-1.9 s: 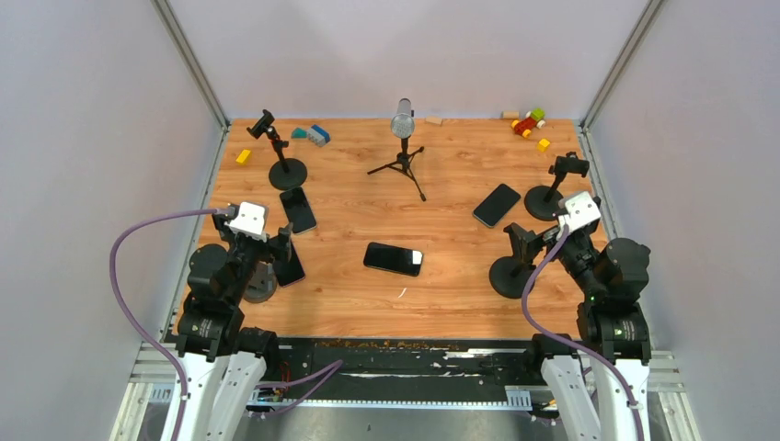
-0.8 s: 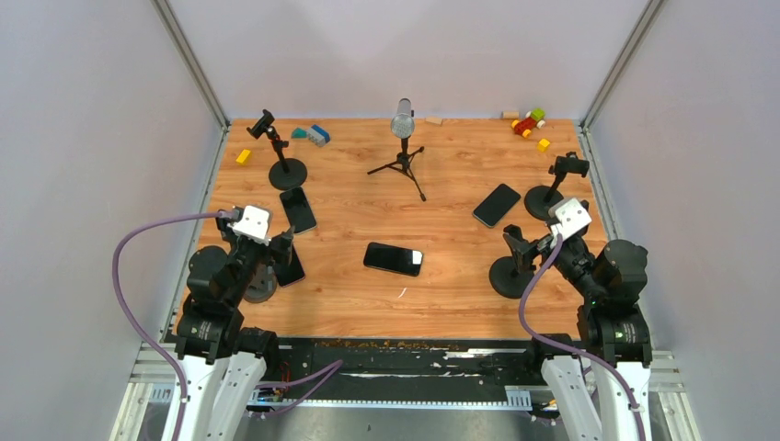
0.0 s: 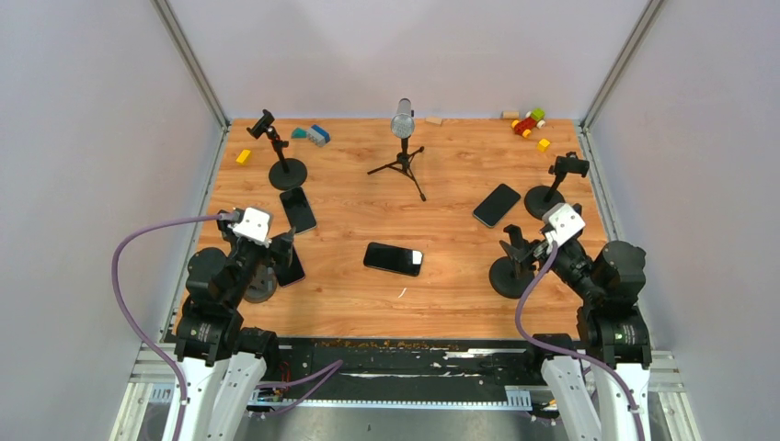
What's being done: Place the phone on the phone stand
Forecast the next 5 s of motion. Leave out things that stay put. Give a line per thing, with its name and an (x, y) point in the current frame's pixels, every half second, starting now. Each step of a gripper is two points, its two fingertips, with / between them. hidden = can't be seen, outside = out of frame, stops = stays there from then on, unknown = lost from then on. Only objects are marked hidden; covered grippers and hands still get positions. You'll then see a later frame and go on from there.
black round-base phone stand: (513, 262) (513, 262) (514, 262) (509, 259) (486, 253) (455, 249) (452, 249) (452, 249) (454, 249) (457, 249) (460, 249)
left gripper: (295, 229)/(290, 263) (296, 230)/(291, 264) (296, 230)/(291, 264) (298, 231)/(292, 265) (304, 235)/(296, 268) (310, 239)/(300, 268) (312, 224)/(301, 253) (326, 209)/(313, 233) (342, 219)/(324, 244) (349, 226)/(329, 252) (350, 229)/(329, 254)
right gripper: (500, 241)/(514, 275) (500, 238)/(518, 267) (503, 238)/(525, 262) (500, 232)/(525, 254) (476, 228)/(499, 248) (444, 230)/(466, 243) (444, 227)/(464, 240) (440, 233)/(478, 252) (446, 230)/(487, 255) (457, 229)/(495, 258) (462, 229)/(495, 255)

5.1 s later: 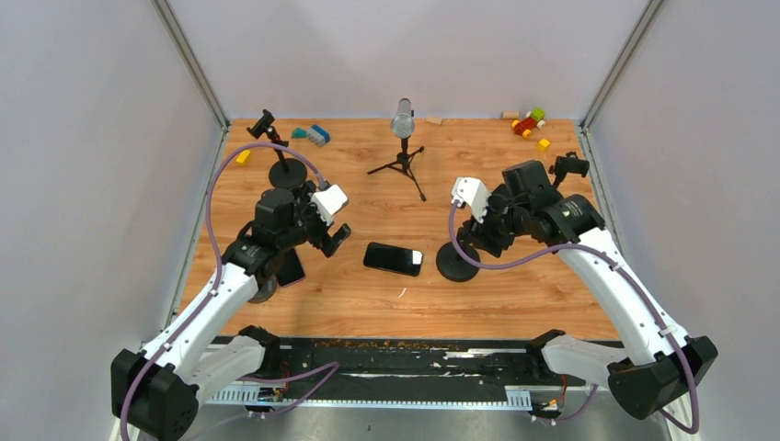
black smartphone: (392, 258) (392, 258) (392, 258) (392, 258) (392, 258) (392, 258) (392, 258) (392, 258) (388, 258) (384, 249) (382, 231)
left gripper: (350, 229)/(329, 255) (355, 233)/(333, 257) (372, 238)/(357, 263) (391, 244)/(381, 270) (399, 246)/(392, 273) (399, 245)/(392, 273) (399, 245)/(392, 273) (397, 246)/(391, 272) (393, 245)/(389, 272) (391, 236)/(389, 263) (390, 220)/(392, 247)
right gripper: (462, 229)/(495, 255) (460, 225)/(490, 250) (460, 223)/(487, 250) (461, 221)/(485, 250) (462, 220)/(485, 252) (462, 220)/(486, 257) (462, 220)/(486, 257) (462, 220)/(486, 257) (462, 219)/(484, 252) (469, 190)/(456, 225) (464, 165)/(444, 191)

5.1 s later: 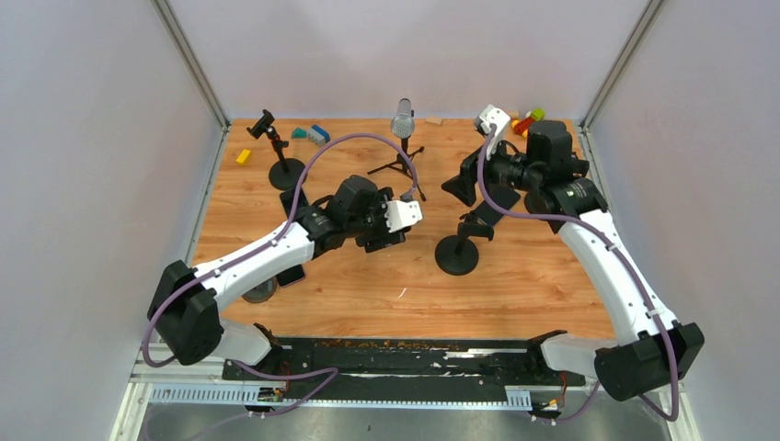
black smartphone: (381, 229) (379, 217) (380, 212) (381, 209) (384, 208) (390, 206) (395, 205) (404, 208) (407, 213) (401, 220) (400, 224)
left gripper: (390, 218)/(392, 245) (386, 206)/(392, 233) (386, 201)/(394, 228) (387, 198)/(394, 225) (390, 197)/(398, 225) (395, 197)/(404, 225) (400, 197)/(410, 226) (393, 196)/(404, 236) (376, 197)/(387, 230) (380, 215)/(390, 243) (390, 221)/(398, 247)
right gripper: (463, 162)/(442, 186) (432, 157)/(415, 189) (405, 174)/(408, 203) (402, 178)/(405, 204) (404, 181)/(406, 204) (408, 183)/(410, 204) (413, 185)/(415, 204) (415, 195)/(418, 207) (414, 205)/(418, 213) (410, 210)/(414, 217) (409, 212)/(413, 219)

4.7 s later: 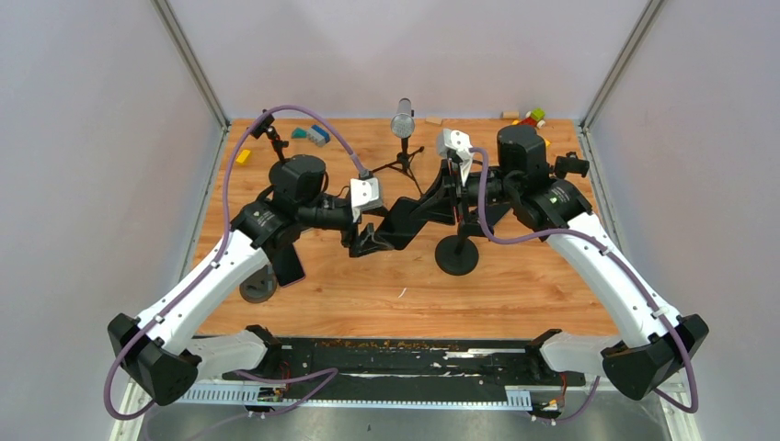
black smartphone: (401, 223) (400, 225) (400, 227) (397, 217) (397, 209) (403, 207) (405, 208) (408, 209) (439, 201) (469, 193) (499, 179)
left gripper: (386, 213)/(395, 247) (392, 224)/(399, 247) (395, 232)/(402, 246) (396, 226)/(402, 237) (400, 220)/(405, 229) (409, 221)/(414, 228) (411, 223)/(416, 230) (411, 221)/(416, 230) (409, 208)/(418, 228) (407, 194)/(420, 227) (442, 218)/(450, 246)
right gripper: (409, 211)/(413, 218) (409, 212)/(412, 220) (408, 213)/(412, 220) (411, 196)/(410, 219) (412, 183)/(407, 215) (409, 187)/(403, 210) (405, 196)/(401, 211) (404, 203)/(404, 211) (433, 196)/(435, 203) (461, 188)/(465, 196) (492, 174)/(495, 181)

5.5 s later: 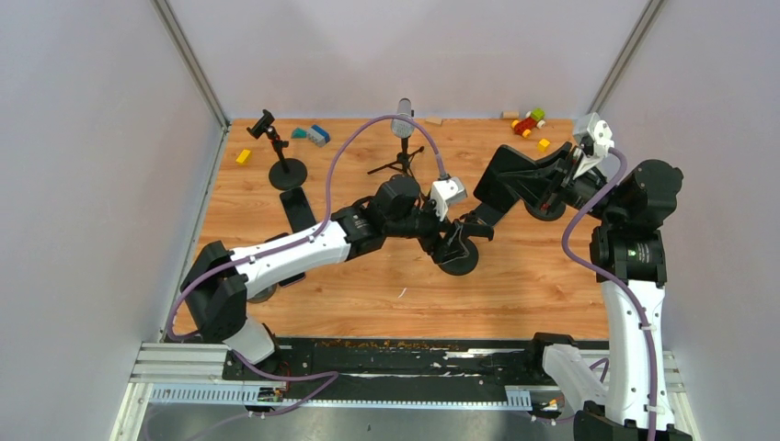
black smartphone: (503, 178) (503, 179) (485, 186) (466, 193) (449, 199) (443, 200) (439, 201) (440, 200) (436, 201) (421, 205) (415, 208)
black round-base phone stand: (461, 245) (461, 245) (442, 245) (423, 245) (406, 245) (401, 245) (396, 245) (396, 245) (392, 243) stops
left gripper: (464, 227)/(467, 253) (470, 223)/(473, 241) (449, 224)/(451, 240) (428, 225)/(429, 239) (408, 225)/(410, 238) (401, 225)/(403, 238) (394, 224)/(397, 238) (388, 223)/(391, 237) (379, 220)/(381, 231) (372, 220)/(373, 229) (373, 219)/(374, 228)
right gripper: (496, 173)/(500, 180) (495, 174)/(499, 182) (477, 181)/(480, 188) (459, 188)/(462, 195) (443, 194)/(445, 201) (438, 195)/(441, 202) (434, 196)/(436, 203) (433, 195)/(436, 202) (429, 197)/(431, 204) (414, 200)/(416, 206) (408, 204)/(411, 210)

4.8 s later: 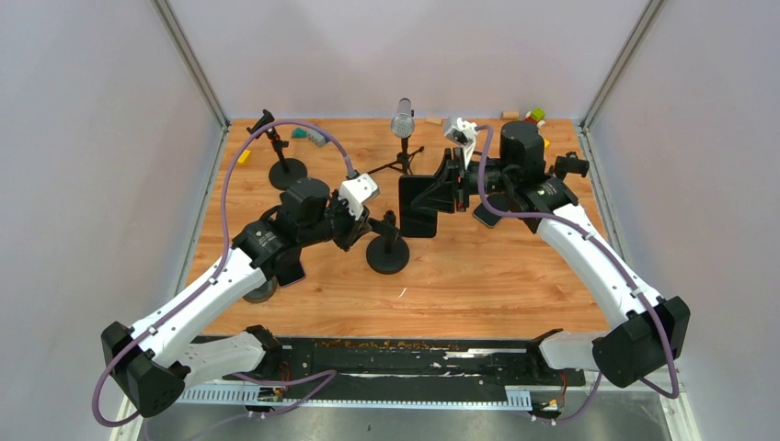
black smartphone: (418, 206) (411, 210) (397, 223) (377, 236) (376, 233) (381, 234) (385, 235) (389, 233) (392, 232) (398, 229) (401, 227)
black round-base phone stand: (388, 244) (390, 242) (395, 244) (401, 249) (401, 249) (402, 249) (403, 249) (404, 249) stops
left gripper: (372, 220)/(373, 229) (374, 218)/(375, 226) (376, 218)/(377, 227) (375, 219)/(377, 229) (375, 219)/(377, 229) (375, 220)/(377, 229) (376, 220)/(377, 229) (378, 220)/(379, 229) (379, 219)/(381, 228) (383, 217)/(384, 225) (388, 216)/(389, 224)
right gripper: (411, 201)/(413, 207) (405, 207)/(408, 213) (388, 222)/(393, 228) (369, 235)/(374, 241) (366, 233)/(371, 239) (371, 234)/(376, 241) (375, 234)/(380, 241) (378, 233)/(382, 239) (382, 231)/(387, 237) (390, 225)/(394, 231) (394, 223)/(397, 229)

